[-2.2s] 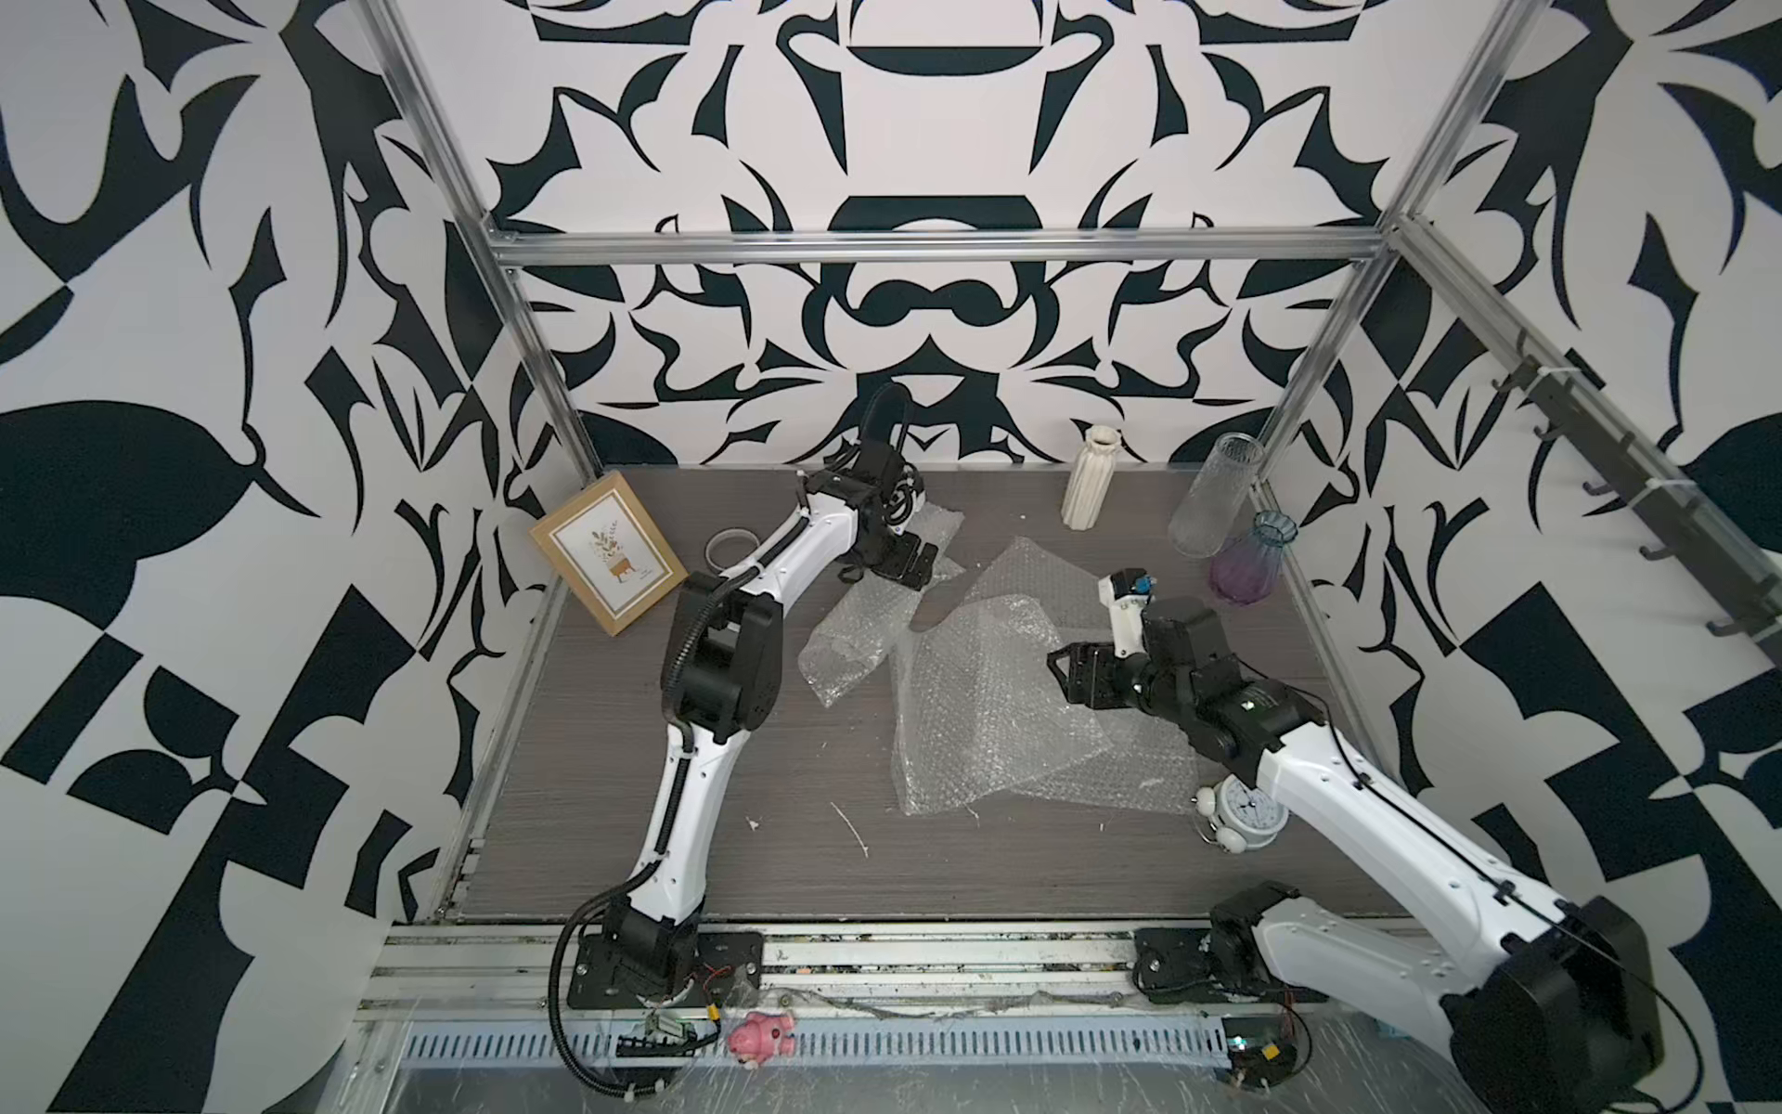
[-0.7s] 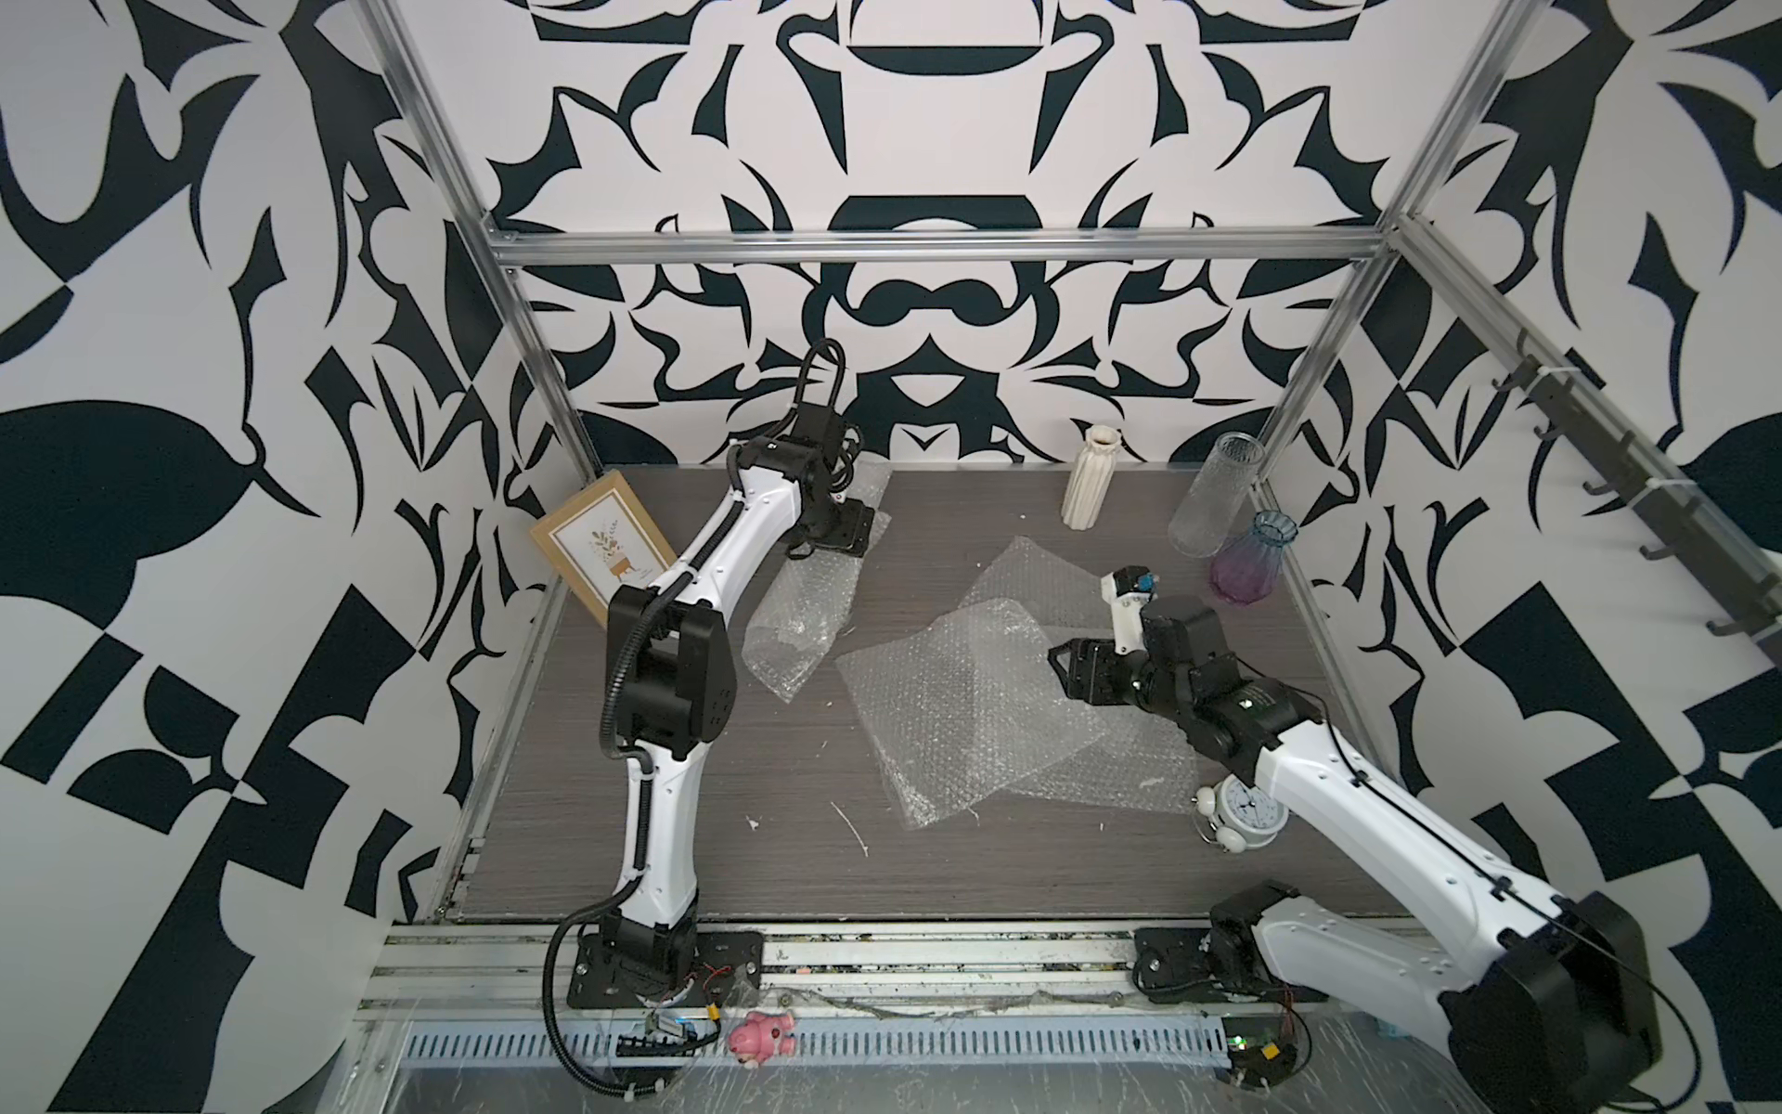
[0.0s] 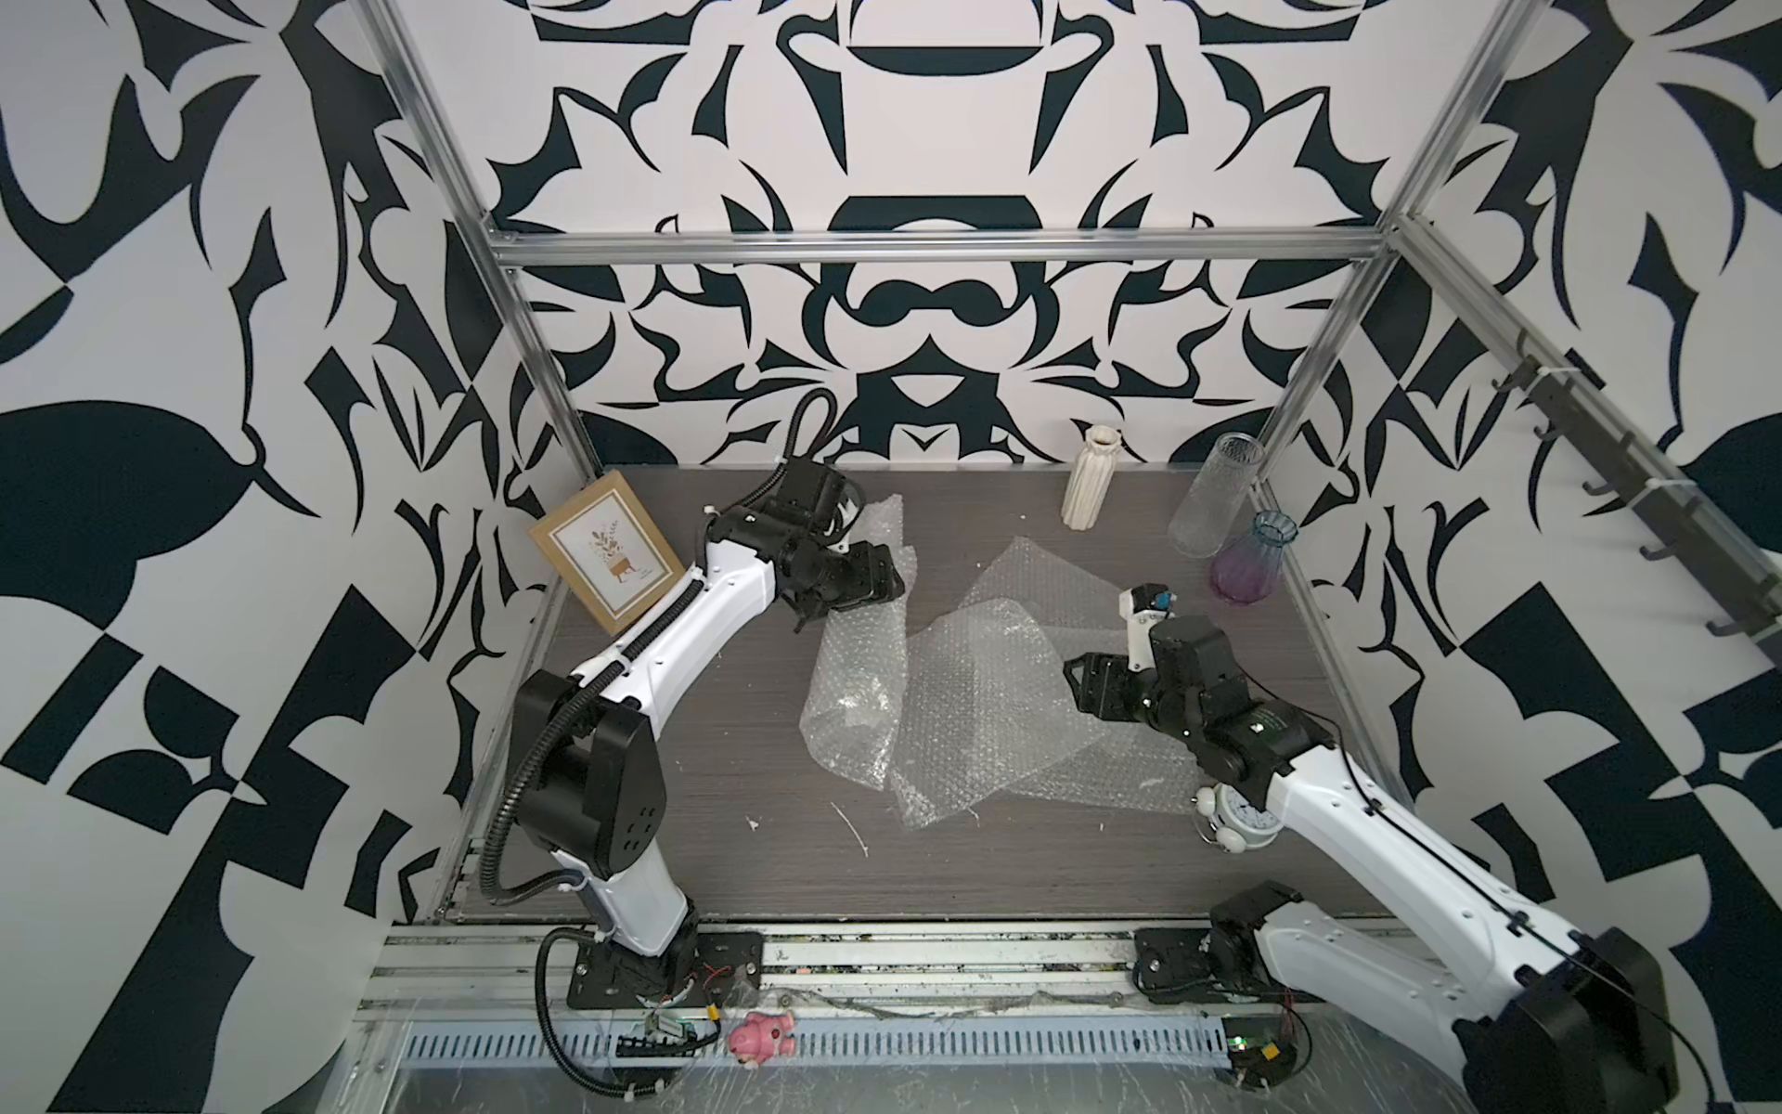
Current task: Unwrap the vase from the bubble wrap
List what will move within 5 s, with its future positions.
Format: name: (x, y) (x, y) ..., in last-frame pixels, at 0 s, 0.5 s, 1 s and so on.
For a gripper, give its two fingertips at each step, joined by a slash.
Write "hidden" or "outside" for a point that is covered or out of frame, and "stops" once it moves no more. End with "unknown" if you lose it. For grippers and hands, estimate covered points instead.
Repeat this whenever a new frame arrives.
clear glass vase: (860, 671) (929, 717) (948, 725) stops
bubble wrap sheet: (860, 652) (929, 705) (948, 716) stops
left gripper: (897, 596)/(869, 576) (952, 649)/(923, 631) (962, 663)/(932, 646) (969, 659)/(942, 637) (969, 626)/(947, 594) (923, 613)/(904, 578) (885, 605)/(854, 571) (883, 609)/(849, 574) (883, 621)/(849, 588) (897, 628)/(865, 592) (911, 635)/(882, 597)
right gripper: (1066, 666)/(1080, 710) (1072, 680)/(1086, 726) (1068, 691)/(1083, 735) (1049, 690)/(1069, 732) (1034, 675)/(1055, 719) (988, 668)/(1011, 715) (939, 666)/(967, 714) (928, 666)/(956, 713) (919, 654)/(944, 702) (937, 643)/(957, 689) (956, 631)/(969, 676)

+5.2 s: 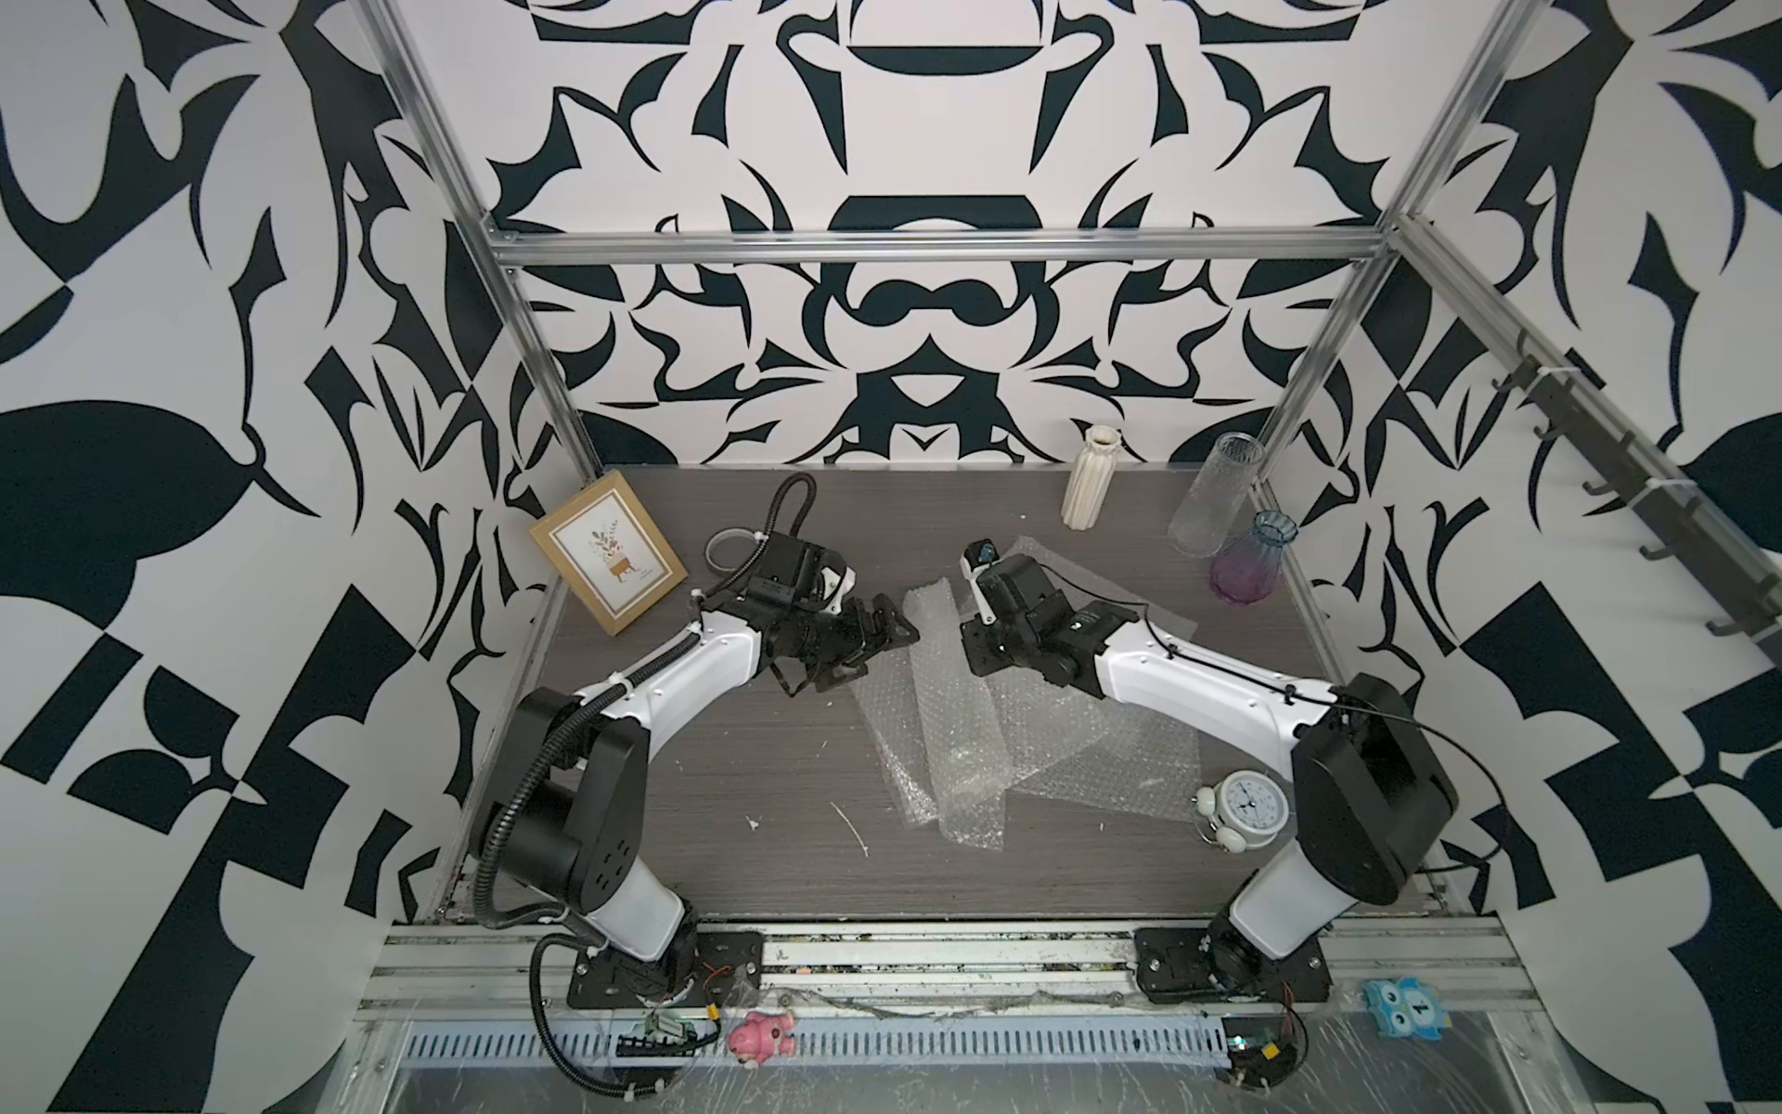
left gripper: (916, 638)/(888, 599) (933, 647)/(905, 608) (943, 647)/(915, 608) (950, 646)/(922, 607) (955, 646)/(927, 607) (963, 653)/(936, 611) (962, 670)/(942, 628) (961, 687)/(947, 645) (964, 704)/(954, 661) (969, 721)/(961, 677) (966, 723)/(959, 678)
right gripper: (963, 627)/(975, 671) (989, 633)/(995, 680) (1011, 635)/(1012, 682) (1032, 635)/(1028, 681) (1065, 639)/(1056, 682) (1089, 668)/(1084, 710) (1054, 697)/(1062, 745) (1019, 726)/(1039, 780) (1008, 742)/(1031, 798) (1013, 749)/(1031, 805) (1010, 742)/(1017, 798)

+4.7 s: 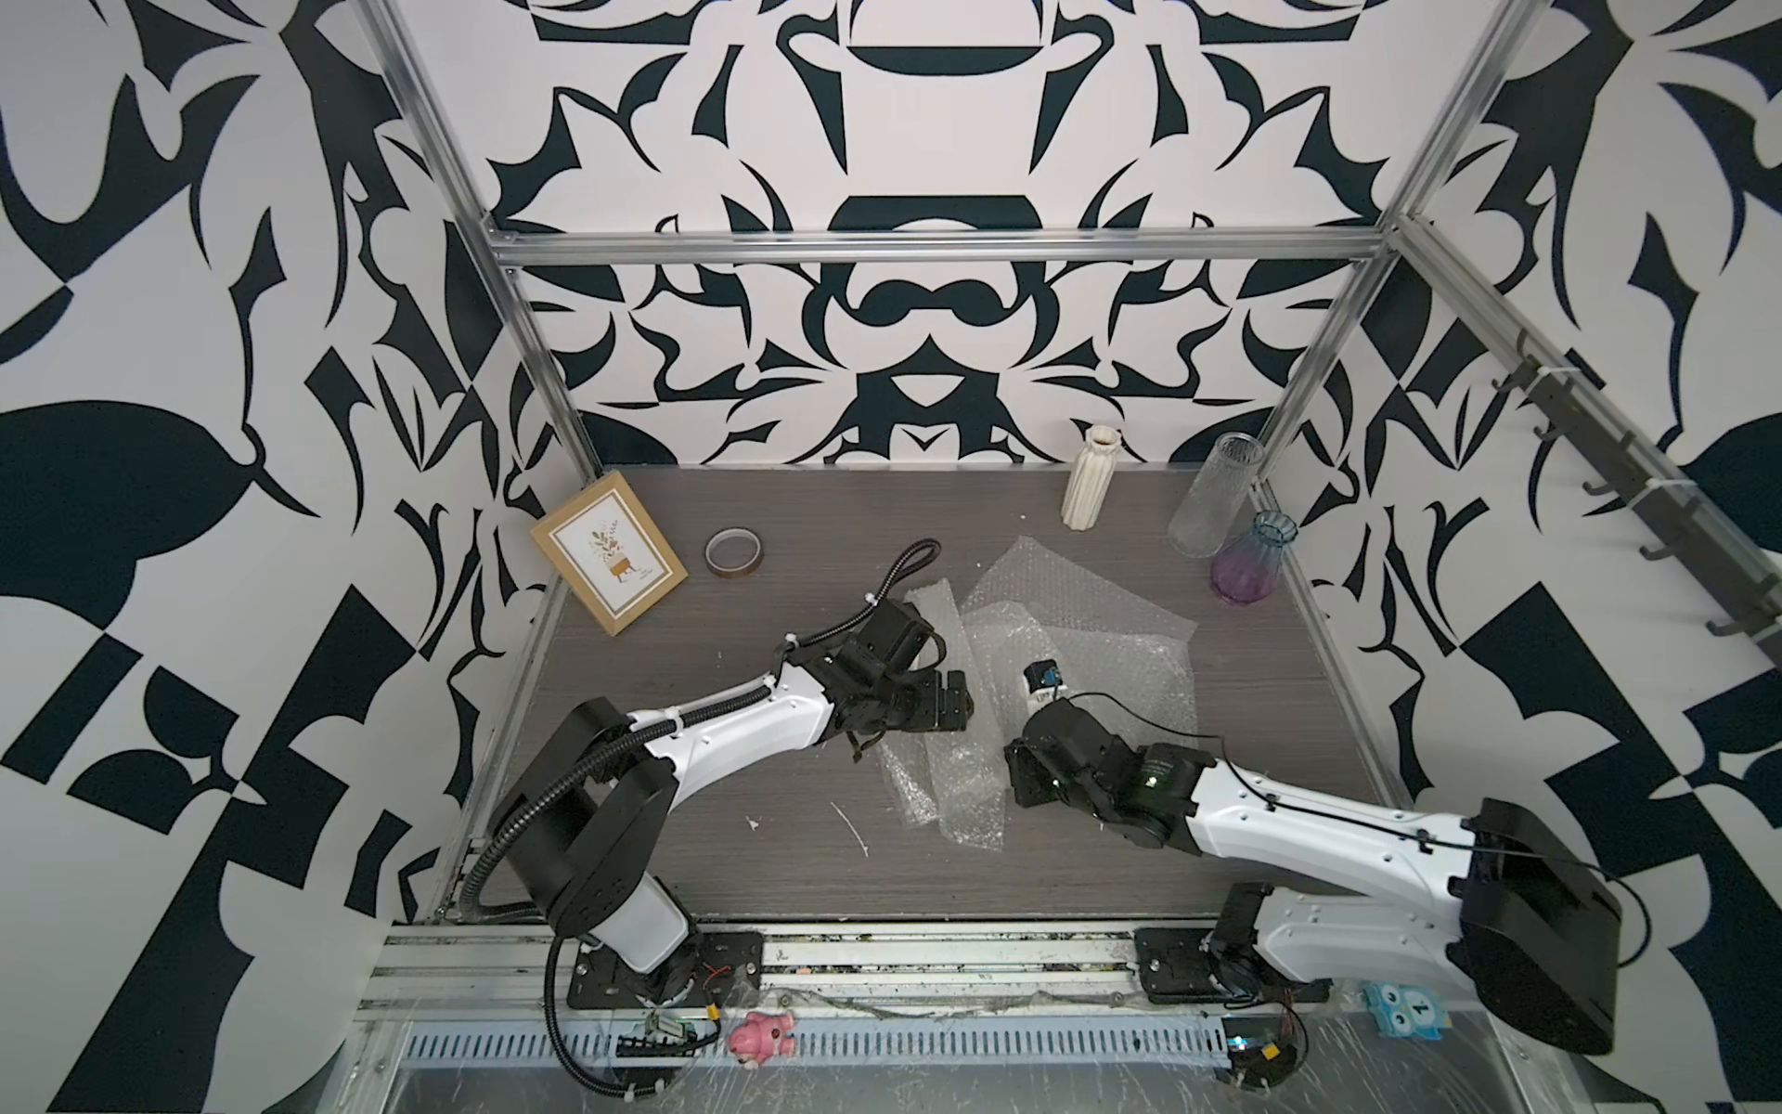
clear glass vase: (958, 724) (958, 724) (958, 724) (958, 724) (958, 724) (958, 724) (958, 724) (958, 724) (958, 724) (941, 724) (922, 721)
left gripper: (969, 721)/(961, 677) (963, 724)/(958, 680) (963, 727)/(961, 680) (963, 727)/(961, 680) (969, 730)/(966, 682) (1000, 738)/(1002, 699) (1005, 744)/(1011, 710) (1004, 744)/(1010, 710) (1002, 744)/(1008, 710) (975, 746)/(980, 713) (936, 746)/(938, 713)
right gripper: (1008, 749)/(1019, 805) (1011, 738)/(1016, 794) (1016, 741)/(1022, 799) (1030, 741)/(1038, 797) (1019, 744)/(1044, 797) (1016, 738)/(1044, 794) (1016, 735)/(1039, 788) stops

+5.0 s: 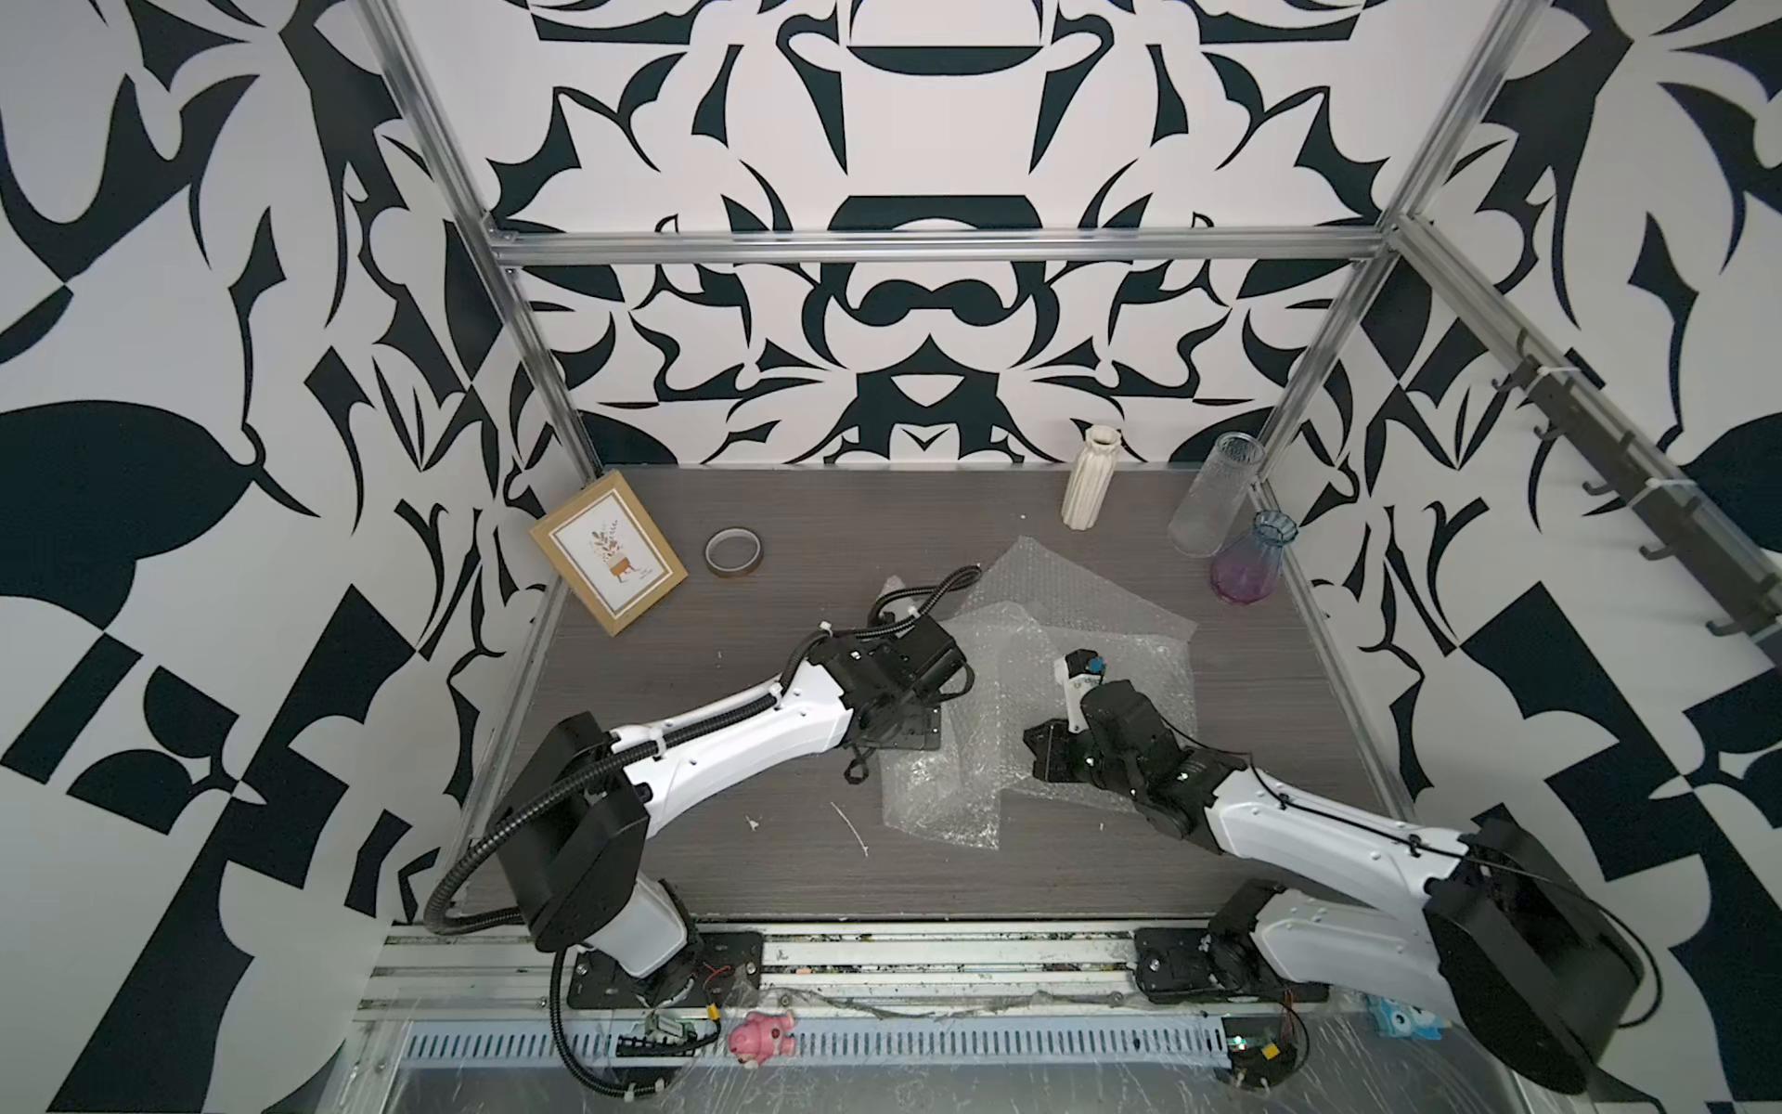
clear glass vase: (922, 721) (913, 719) (904, 717) (888, 716) (859, 712) (839, 710) stops
bubble wrap sheet: (938, 721) (934, 721) (930, 721) (922, 721) (908, 724) (898, 724) (893, 724) (888, 724) (872, 724) (855, 724) (855, 724)
left gripper: (936, 746)/(938, 713) (938, 739)/(940, 705) (939, 732)/(942, 697) (933, 727)/(936, 688) (877, 710)/(875, 663) (879, 695)/(874, 642) (942, 693)/(940, 638) (920, 697)/(919, 644) (858, 689)/(854, 636) (820, 678)/(816, 623) (810, 666)/(810, 607)
right gripper: (1025, 732)/(1036, 777) (1024, 731)/(1035, 776) (1023, 730)/(1034, 775) (1022, 730)/(1033, 771) (1026, 723)/(1044, 769) (1052, 707)/(1066, 760) (1050, 705)/(1064, 760) (1049, 707)/(1064, 761) (1045, 710)/(1063, 764) (1011, 700)/(1028, 752) (936, 668)/(947, 719)

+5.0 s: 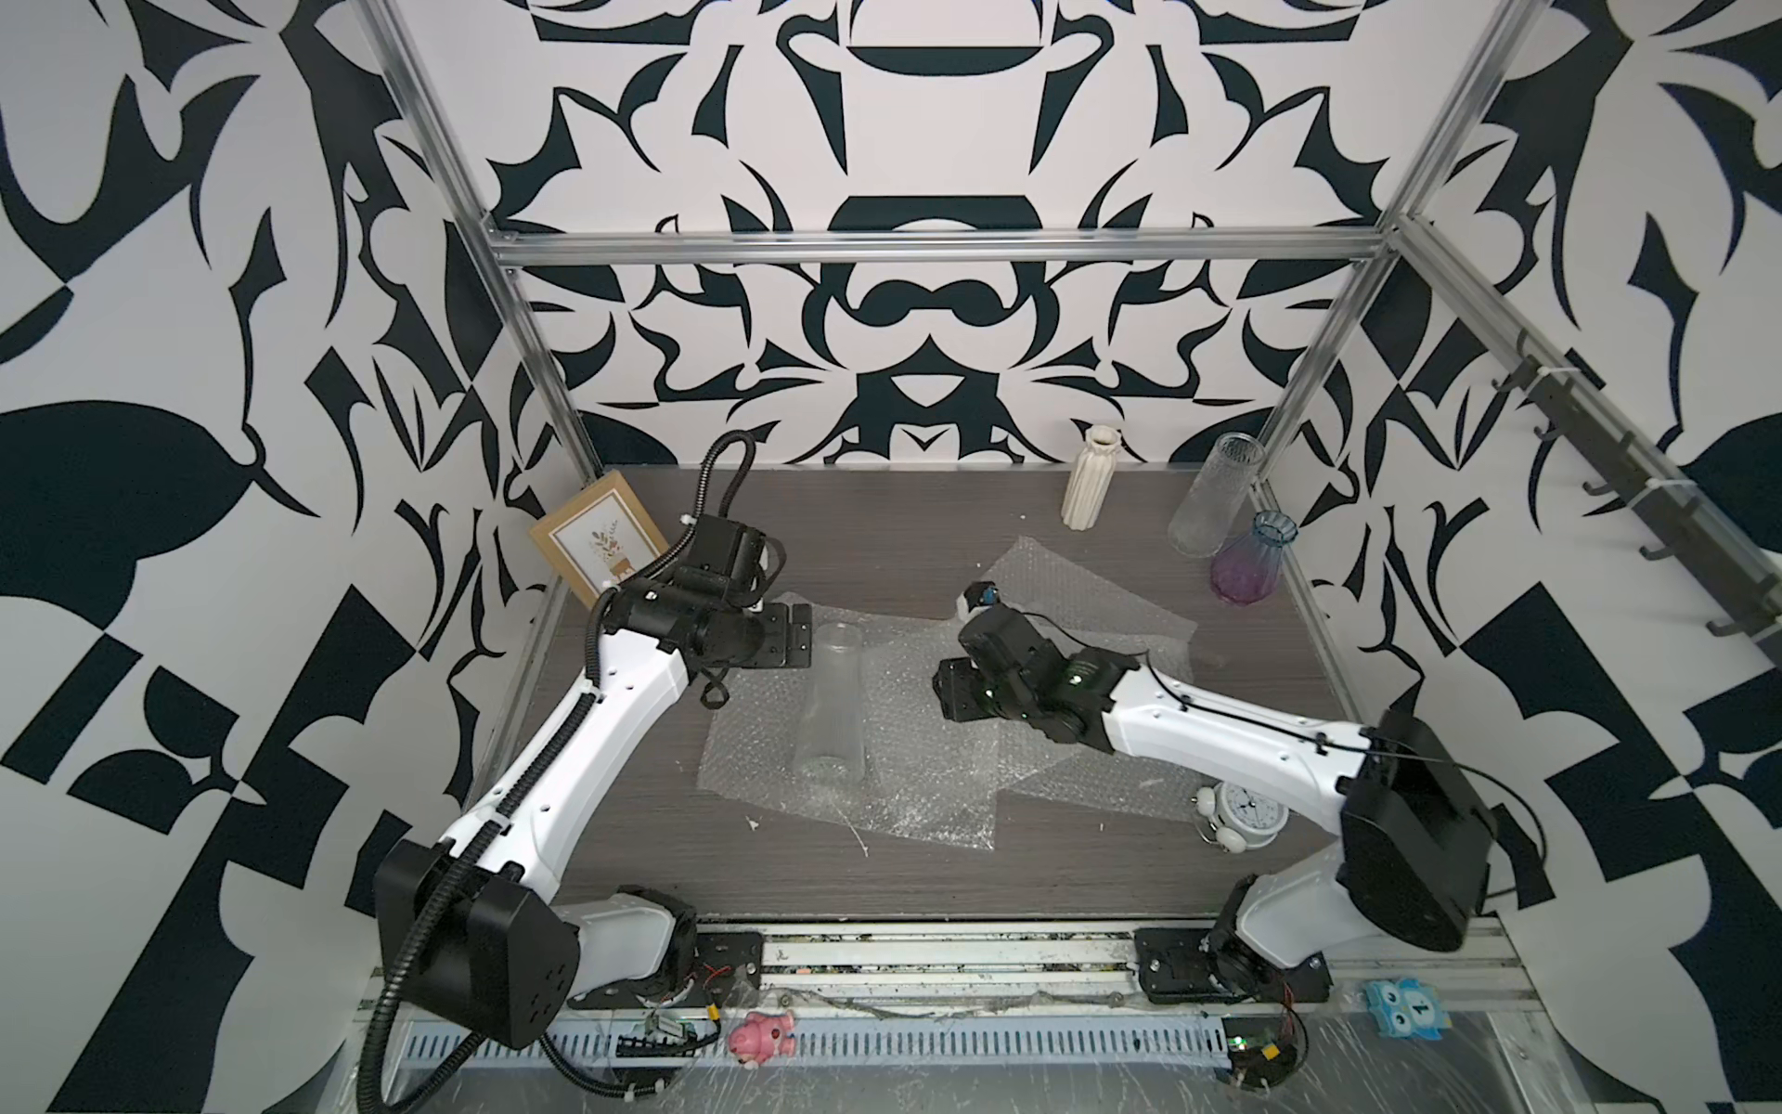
left gripper: (810, 666)/(810, 607) (791, 671)/(788, 610) (796, 671)/(794, 610) (807, 670)/(806, 611) (828, 664)/(817, 619) (878, 645)/(818, 642) (883, 641)/(805, 638) (883, 643)/(807, 638) (872, 641)/(821, 638) (869, 639)/(819, 636) (857, 630)/(807, 629)
right gripper: (936, 668)/(947, 719) (852, 629)/(855, 680) (816, 615)/(819, 666) (861, 589)/(857, 638) (910, 580)/(907, 627) (967, 630)/(982, 675) (975, 642)/(994, 687) (989, 636)/(1009, 680) (1000, 632)/(1017, 676) stops

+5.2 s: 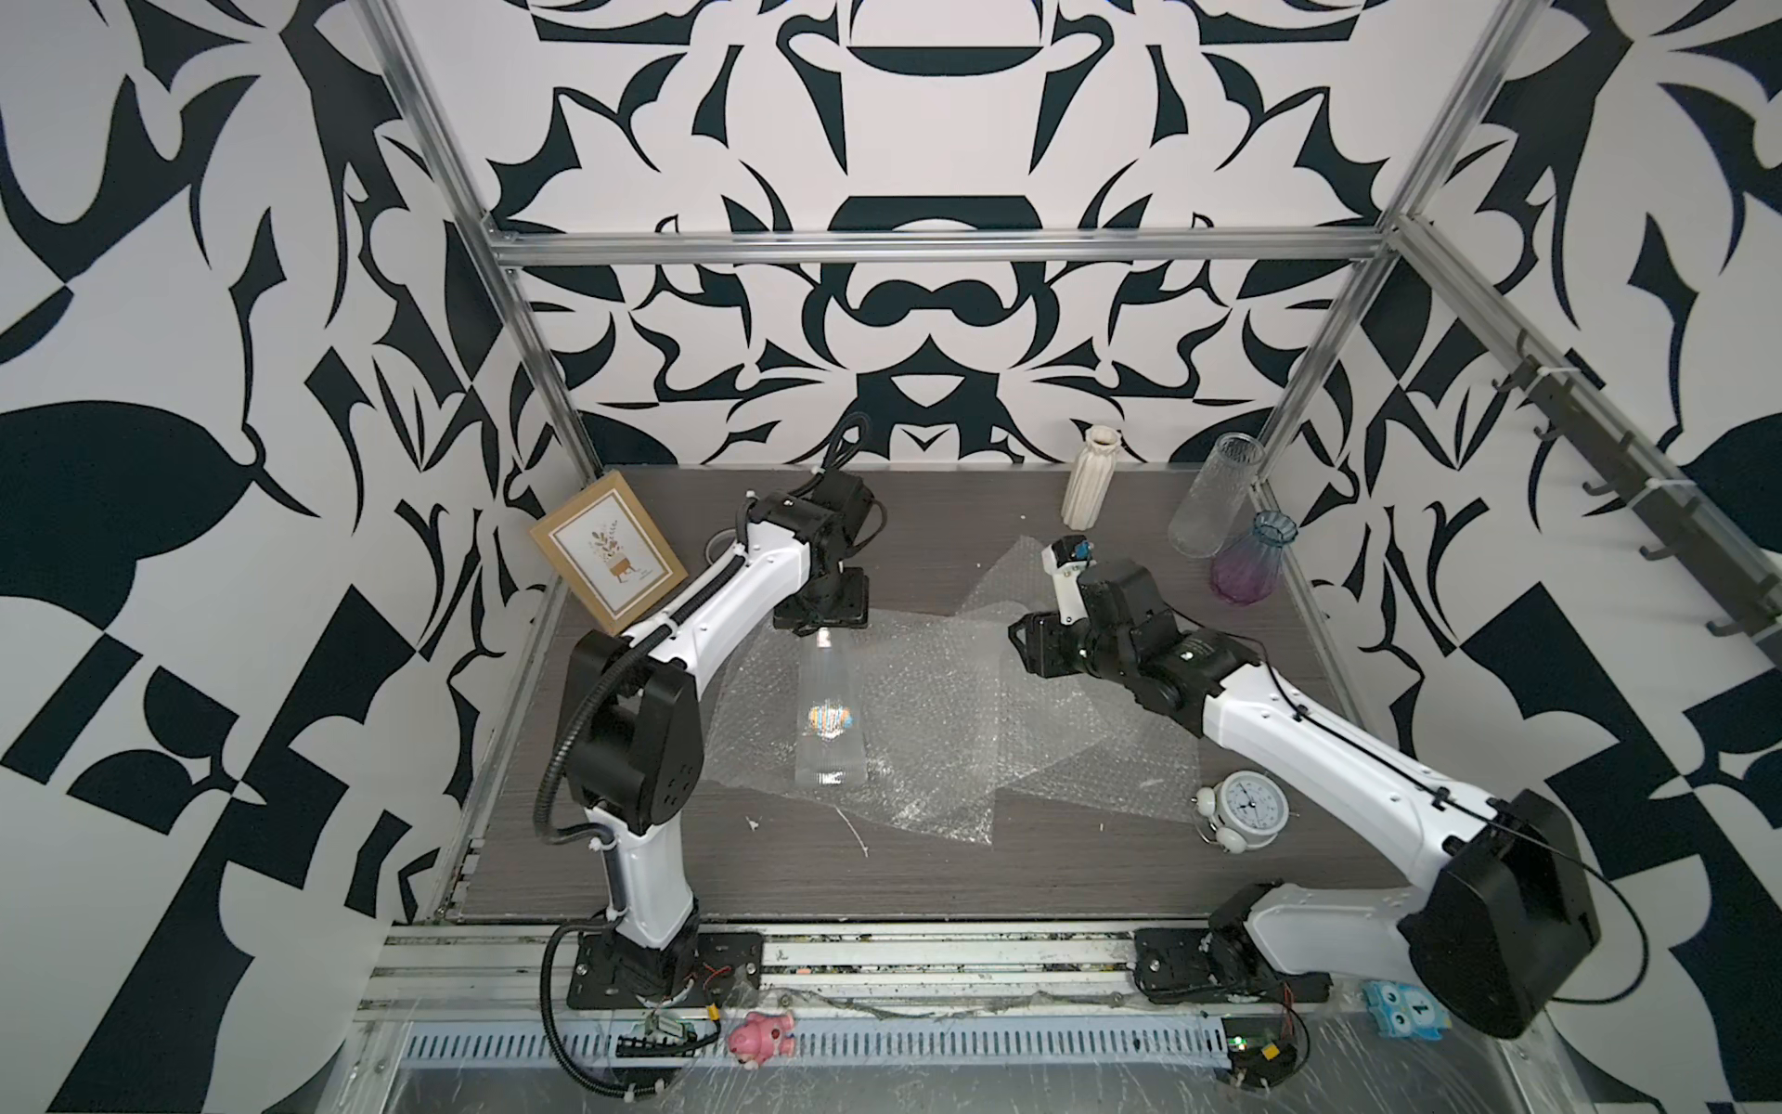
clear glass vase: (827, 707) (827, 730) (830, 763) (835, 771) (852, 732) (877, 661) (890, 587) (898, 538) (899, 517) stops
left gripper: (852, 627)/(802, 627) (852, 666)/(805, 663) (858, 727)/(810, 724) (853, 748)/(811, 742) (875, 719)/(833, 711) (901, 647)/(860, 639) (912, 564)/(872, 559) (924, 515)/(882, 512) (927, 494)/(885, 491) stops
right gripper: (1011, 627)/(1028, 671) (1025, 641)/(1044, 688) (1052, 657)/(1069, 710) (1067, 657)/(1081, 713) (1069, 655)/(1083, 713) (1068, 657)/(1080, 713) (1062, 656)/(1073, 712) (1052, 652)/(1065, 708) stops

